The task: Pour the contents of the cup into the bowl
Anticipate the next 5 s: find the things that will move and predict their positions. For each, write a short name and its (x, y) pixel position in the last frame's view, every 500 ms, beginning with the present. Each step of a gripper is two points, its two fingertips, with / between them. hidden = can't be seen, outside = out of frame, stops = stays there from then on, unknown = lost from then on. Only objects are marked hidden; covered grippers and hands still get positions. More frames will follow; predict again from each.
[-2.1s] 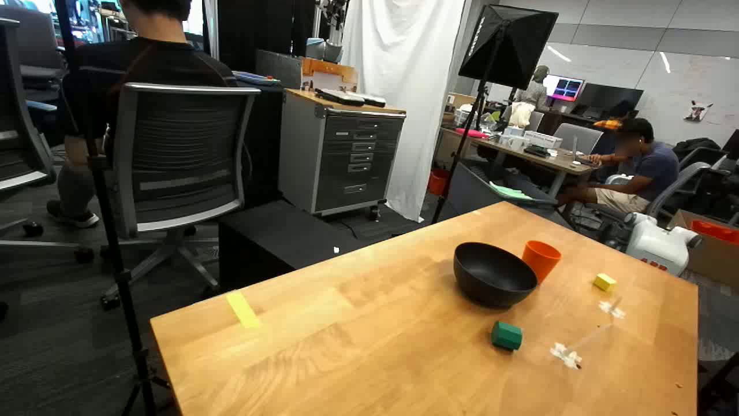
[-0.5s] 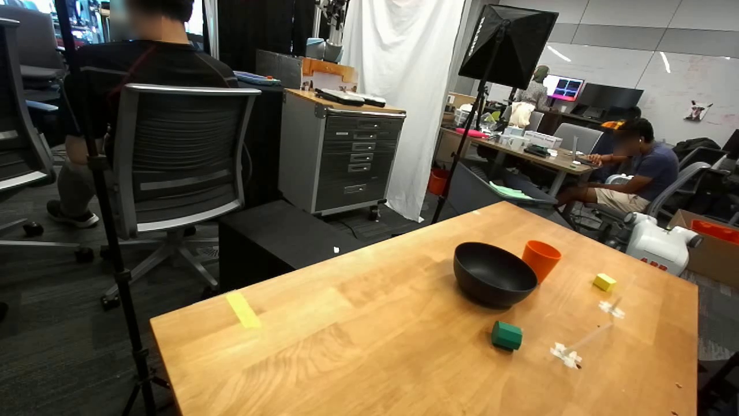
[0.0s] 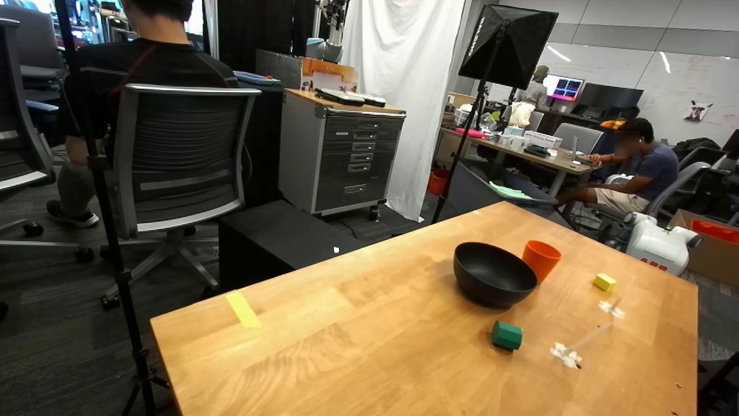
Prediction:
gripper: outside outside (736, 127)/(713, 98) (692, 137)/(657, 111) (662, 155)/(623, 134) (639, 171)/(600, 153) (628, 183)/(589, 167) (625, 199)/(585, 186) (618, 211)/(579, 200) (605, 219)/(567, 207) (594, 230)/(557, 220)

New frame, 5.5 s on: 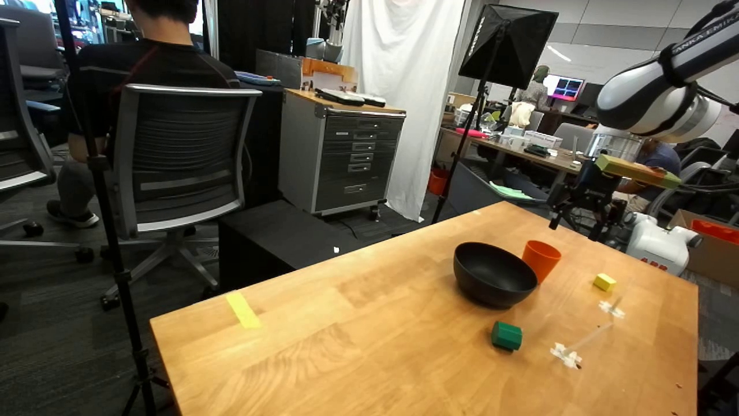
orange cup: (539, 261) (539, 261) (539, 261) (539, 261) (539, 261) (539, 261) (540, 261) (541, 259) (542, 258) (541, 248) (541, 230)
gripper: (591, 240)/(554, 230) (591, 248)/(554, 239) (590, 254)/(553, 246) (588, 256)/(552, 250) (584, 256)/(547, 250) (582, 257)/(546, 253) (578, 260)/(548, 257) (565, 261)/(557, 261) (560, 255)/(556, 255) (558, 250)/(556, 250) (561, 219)/(559, 219)

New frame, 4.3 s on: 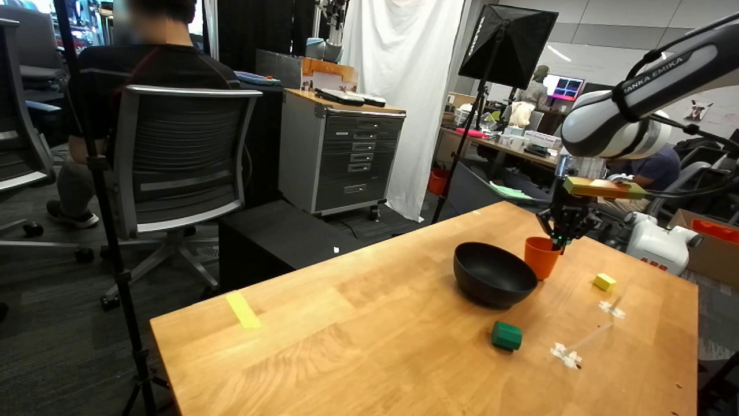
orange cup: (542, 257) (541, 239) (541, 221) (537, 214) (534, 212) (534, 204) (538, 192) (530, 187) (524, 190) (528, 201) (536, 200)
gripper: (559, 254)/(556, 254) (559, 235)/(557, 234) (561, 212)/(559, 212) (556, 215)/(554, 215) (553, 216)/(551, 215) (550, 205)/(548, 205) (555, 197)/(553, 196) (547, 191)/(545, 191) (539, 195)/(537, 194) (545, 204)/(543, 204) (551, 203)/(549, 203)

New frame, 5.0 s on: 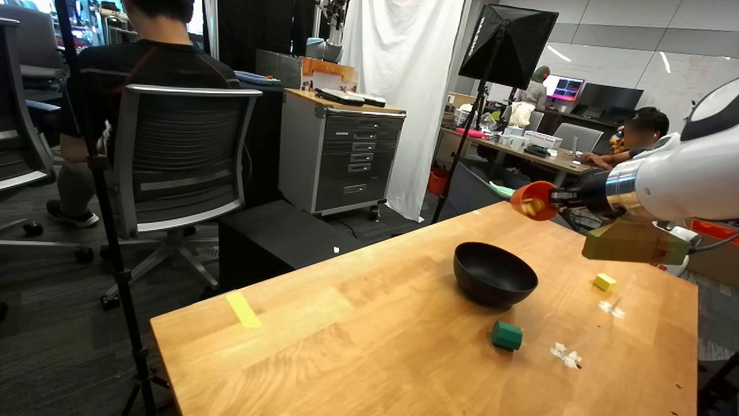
orange cup: (536, 200) (540, 198) (542, 191) (542, 182) (541, 178) (541, 177) (540, 175) (538, 173) (536, 171) (534, 168) (532, 165)
yellow and white chips: (531, 207) (536, 204) (537, 198) (538, 189) (530, 204) (517, 230) (506, 252) (498, 263) (490, 273) (486, 278) (487, 278)
gripper: (551, 203)/(549, 203) (555, 197)/(553, 197) (561, 193)/(558, 193) (559, 183)/(557, 183) (558, 173)/(556, 173) (558, 172)/(555, 172) (558, 172)/(555, 172) (557, 172)/(555, 172) (553, 168)/(551, 168) (550, 162)/(547, 163) (548, 157)/(546, 158)

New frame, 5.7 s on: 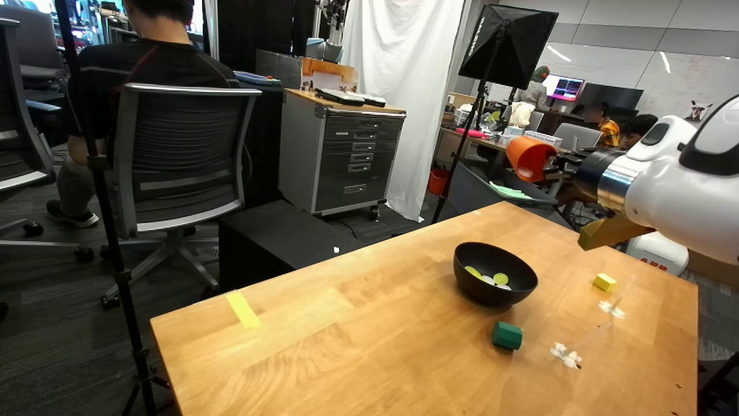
orange cup: (530, 159) (529, 155) (528, 154) (527, 152) (527, 158) (530, 181) (533, 193) (540, 180) (548, 167) (554, 192) (559, 242)
gripper: (548, 154)/(545, 155) (546, 150)/(544, 150) (546, 149)/(543, 149) (545, 147)/(542, 148) (546, 150)/(543, 151) (547, 180)/(545, 180) (546, 202)/(544, 202) (546, 190)/(544, 189) (564, 164)/(562, 163) (574, 192)/(572, 191) (577, 250)/(575, 248)

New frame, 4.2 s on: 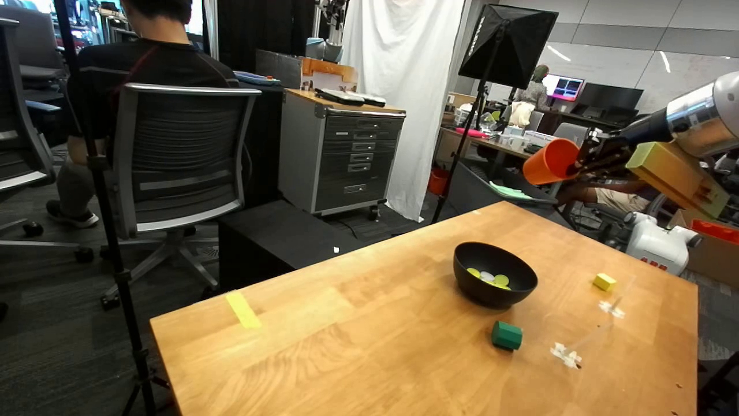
orange cup: (551, 162) (556, 212) (561, 262) (559, 291) (555, 311) (549, 317) (558, 274) (593, 204) (629, 181) (633, 193) (619, 219)
gripper: (569, 173)/(567, 172) (575, 213)/(573, 211) (580, 271)/(578, 270) (587, 317)/(585, 316) (578, 325)/(575, 323) (571, 328)/(569, 327) (580, 287)/(578, 286) (616, 203)/(613, 202) (667, 171)/(664, 170) (662, 185)/(659, 185) (643, 216)/(640, 215)

